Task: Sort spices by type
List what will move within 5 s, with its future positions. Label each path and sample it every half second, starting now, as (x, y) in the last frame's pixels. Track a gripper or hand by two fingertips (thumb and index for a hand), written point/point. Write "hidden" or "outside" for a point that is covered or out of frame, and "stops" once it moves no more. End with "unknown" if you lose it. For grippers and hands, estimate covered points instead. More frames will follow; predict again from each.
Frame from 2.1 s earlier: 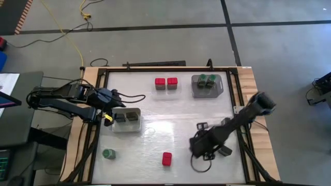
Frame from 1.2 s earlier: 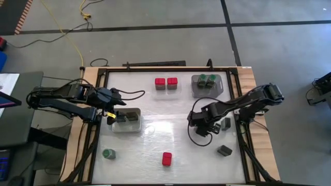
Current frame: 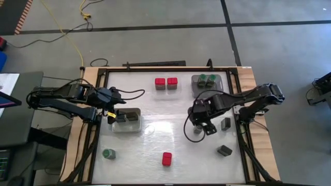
green-capped spice jar: (199, 128) (199, 128) (199, 128) (199, 128) (199, 128) (204, 109) (209, 90) (211, 85) (211, 88) stops
robot's right gripper: (202, 128)/(198, 114) (199, 130)/(201, 117) (199, 135)/(201, 122) (196, 133)/(198, 121) (198, 131)/(198, 123) (200, 124)/(200, 117) (208, 98)/(208, 91) (213, 89)/(214, 82) (211, 92)/(212, 85) (212, 91)/(213, 84) (214, 90)/(214, 84)

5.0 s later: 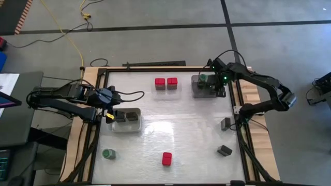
passer-by's hand: outside outside outside outside outside outside outside (44, 42)/(40, 48) (104, 30)/(101, 34) (167, 21)/(163, 25) (220, 21)/(216, 25)
robot's right gripper: (214, 90)/(214, 84) (216, 89)/(216, 82) (214, 90)/(214, 84) (213, 91)/(213, 85) (213, 91)/(213, 84) (213, 91)/(213, 84) (213, 91)/(213, 84) (213, 92)/(213, 84) (214, 92)/(214, 84) (216, 91)/(216, 83) (222, 96)/(223, 88)

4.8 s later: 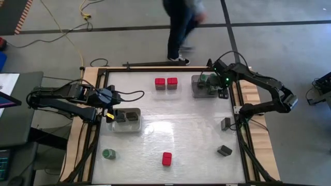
passer-by's hand: (205, 19)/(202, 23) (241, 25)/(236, 28) (301, 26)/(295, 29) outside outside outside outside outside outside outside outside
robot's left gripper: (124, 101)/(125, 111) (124, 101)/(125, 111) (126, 100)/(128, 109) (133, 99)/(137, 107) (127, 115)/(132, 123) (114, 132)/(118, 138) (105, 143)/(108, 151) (106, 150)/(106, 159) stops
robot's right gripper: (219, 93)/(219, 85) (224, 95)/(227, 88) (211, 89)/(217, 86) (189, 100)/(194, 95) (196, 121)/(202, 116) (192, 133)/(200, 129) (188, 136)/(195, 133) stops

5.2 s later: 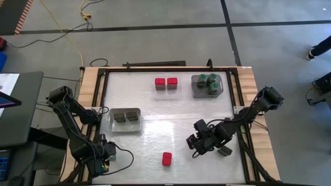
green-capped spice jar: (109, 154) (109, 154) (110, 154) (110, 154) (111, 154) (122, 151) (148, 129) (176, 112) (189, 97) (188, 100) (188, 106)
robot's left gripper: (107, 150)/(108, 162) (107, 149)/(109, 161) (108, 148)/(109, 160) (110, 151)/(110, 162) (110, 153)/(110, 160) (121, 149)/(123, 155) (146, 126)/(149, 132) (173, 109)/(176, 115) (188, 93)/(189, 99) (186, 96)/(187, 102) (187, 103)/(187, 110)
robot's right gripper: (189, 138)/(196, 134) (189, 138)/(196, 134) (189, 138)/(196, 134) (189, 138)/(197, 134) (188, 138)/(196, 133) (193, 137)/(198, 129) (213, 132)/(216, 123) (217, 126)/(219, 118) (215, 121)/(219, 113) (197, 107)/(201, 98) (189, 109)/(192, 99)

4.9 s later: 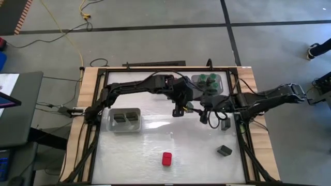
green-capped spice jar: (188, 105) (189, 107) (191, 108) (193, 108) (200, 102) (204, 98) (198, 96) (189, 95) (184, 96) stops
robot's left gripper: (187, 102)/(187, 109) (189, 105)/(188, 112) (190, 106)/(189, 113) (191, 105)/(191, 113) (184, 94)/(185, 105) (184, 95)/(185, 105) (186, 90)/(188, 100) (188, 90)/(188, 101) (188, 94)/(188, 102) (188, 93)/(189, 100) (186, 96)/(186, 103)
robot's right gripper: (190, 109)/(192, 99) (187, 112)/(189, 103) (190, 115)/(191, 107) (190, 115)/(191, 107) (200, 109)/(202, 101) (205, 106)/(207, 99) (196, 103)/(198, 95) (187, 103)/(188, 95) (183, 104)/(184, 96) (184, 107)/(185, 96) (194, 108)/(196, 99)

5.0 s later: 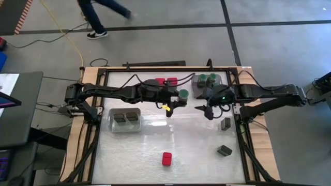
robot's right gripper: (194, 108)/(196, 99) (192, 97)/(193, 86) (183, 99)/(182, 88) (182, 99)/(181, 88) (181, 103)/(179, 92) (183, 102)/(182, 91) (198, 96)/(197, 86) (204, 95)/(205, 85) (205, 100)/(206, 90) (203, 104)/(204, 93) (190, 99)/(191, 88)

